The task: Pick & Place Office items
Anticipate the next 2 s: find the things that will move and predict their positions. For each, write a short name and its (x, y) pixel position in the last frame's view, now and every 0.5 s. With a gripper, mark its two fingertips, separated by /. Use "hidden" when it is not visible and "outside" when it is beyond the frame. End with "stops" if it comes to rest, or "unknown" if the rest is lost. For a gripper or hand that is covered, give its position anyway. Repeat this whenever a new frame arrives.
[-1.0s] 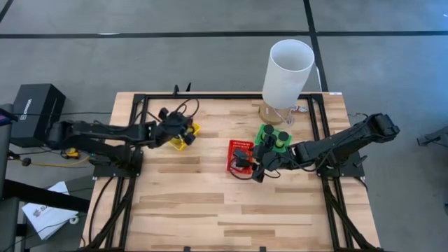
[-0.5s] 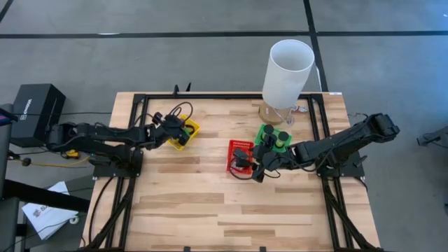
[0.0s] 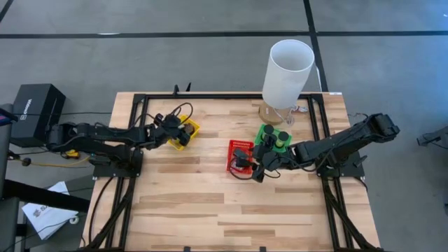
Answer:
robot's left gripper: (180, 121)/(187, 126) (183, 120)/(188, 126) (174, 124)/(175, 126) (173, 132)/(173, 132) (172, 133)/(172, 134)
robot's right gripper: (245, 161)/(248, 151) (251, 158)/(254, 147) (267, 155)/(267, 153) (275, 150)/(275, 150) (282, 150)/(282, 150)

